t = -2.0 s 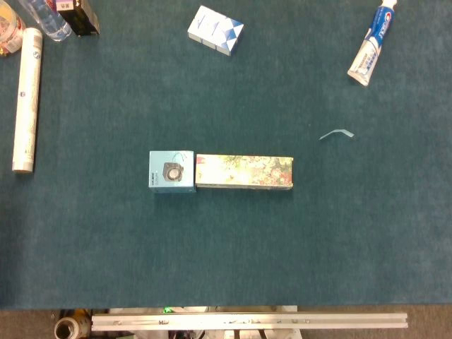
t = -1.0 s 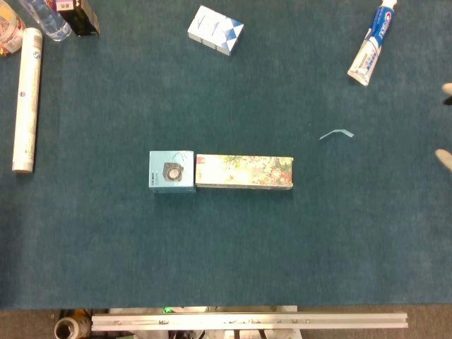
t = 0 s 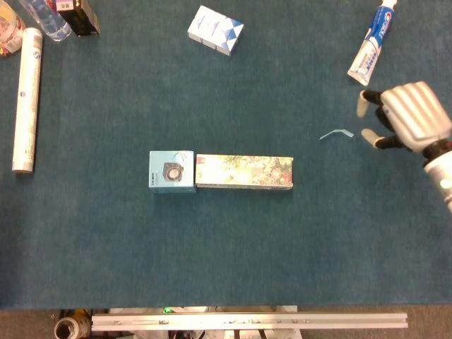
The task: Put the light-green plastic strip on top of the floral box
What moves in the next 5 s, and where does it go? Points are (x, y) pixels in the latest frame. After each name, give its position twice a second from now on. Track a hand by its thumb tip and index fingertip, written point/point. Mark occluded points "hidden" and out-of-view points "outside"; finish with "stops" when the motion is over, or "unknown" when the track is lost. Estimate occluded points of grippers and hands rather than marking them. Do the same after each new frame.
light-green plastic strip: (338, 133) (338, 133) (338, 133) (338, 133) (337, 133) (330, 135) (298, 151) (269, 165) (249, 166) (242, 163) (241, 165)
right robot hand: (364, 131)/(361, 115) (346, 139)/(343, 125) (335, 142)/(331, 130) (327, 139)/(325, 131) (324, 138)/(325, 134) (318, 137)/(319, 134) (286, 151)/(288, 146) (258, 159)/(261, 156) (239, 159)/(242, 156) (232, 156)/(234, 153) (231, 158)/(233, 154)

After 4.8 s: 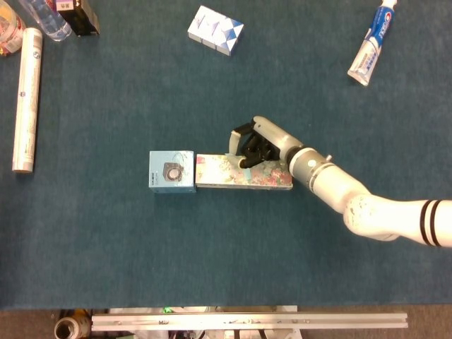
left robot hand: outside outside outside outside (15, 198)/(14, 130) (71, 194)/(101, 147) (133, 187)/(172, 157) (173, 196)/(220, 168) (196, 196)/(242, 172) (210, 196)/(253, 173) (209, 198)/(254, 172)
right robot hand: (230, 157)/(232, 155) (235, 160)/(234, 154) (236, 163)/(234, 148) (246, 151)/(241, 125) (311, 115)/(303, 94) (398, 102)/(391, 80) (423, 90)/(417, 69) (422, 75)/(427, 25) (414, 71)/(426, 14) (415, 74)/(429, 17) (418, 75)/(433, 18)

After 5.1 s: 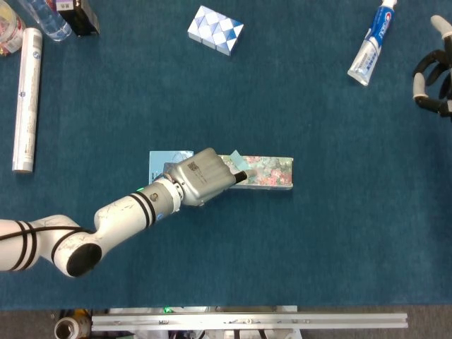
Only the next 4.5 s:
left robot hand: (208, 198)/(254, 172) (206, 200)/(253, 174) (207, 202)/(253, 178) (206, 204)/(252, 179) (207, 202)/(252, 176) (209, 201)/(254, 175) (212, 201)/(256, 174) (213, 202)/(257, 174) (209, 195)/(253, 166) (198, 177)/(238, 144)
right robot hand: (419, 76)/(434, 18) (423, 76)/(439, 18) (424, 76)/(440, 18) (425, 76)/(441, 18) (427, 76)/(443, 18) (429, 76)/(446, 19) (432, 76)/(448, 20) (435, 76)/(451, 22) (439, 76)/(451, 22) (451, 78)/(451, 25)

